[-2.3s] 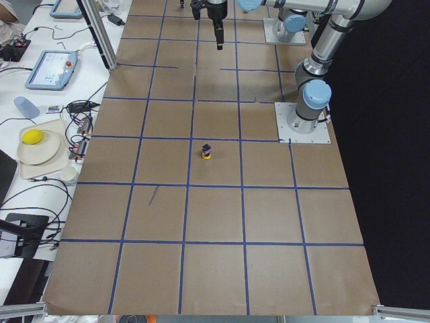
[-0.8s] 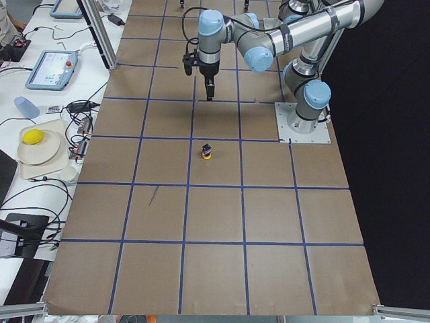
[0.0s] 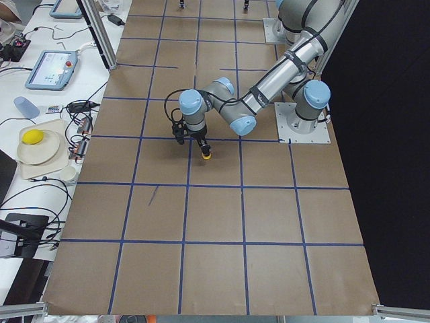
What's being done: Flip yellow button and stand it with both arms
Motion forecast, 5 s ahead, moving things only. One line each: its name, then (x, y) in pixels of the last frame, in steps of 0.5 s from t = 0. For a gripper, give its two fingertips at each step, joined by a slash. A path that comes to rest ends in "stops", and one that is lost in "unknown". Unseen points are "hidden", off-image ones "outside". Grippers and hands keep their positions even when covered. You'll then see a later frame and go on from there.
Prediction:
yellow push button with black body: (206, 151) (206, 151) (206, 151) (204, 138) (201, 126) hidden hidden hidden hidden hidden hidden
robot's left gripper: (206, 153)/(199, 138) (209, 154)/(202, 141) (211, 155)/(206, 145) (208, 150)/(205, 144) (205, 123)/(202, 118) (202, 76)/(197, 72) (208, 28)/(203, 24) (213, 5)/(207, 1) outside outside outside

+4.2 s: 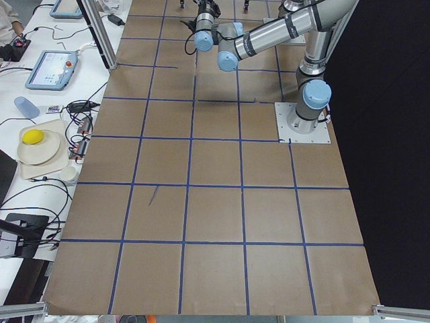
robot's left gripper: outside outside outside outside outside outside (198, 3)/outside (206, 10)/outside (216, 35)/(211, 22) (209, 54)/(210, 40) (210, 59)/(210, 46)

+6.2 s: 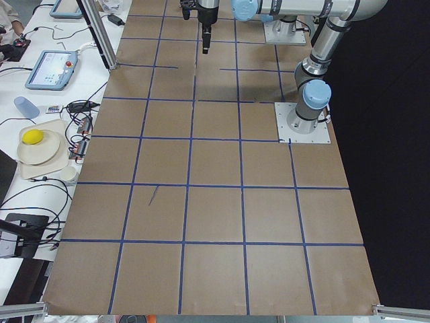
robot's right gripper: outside (214, 1)/outside (218, 1)/outside outside outside outside outside outside stops

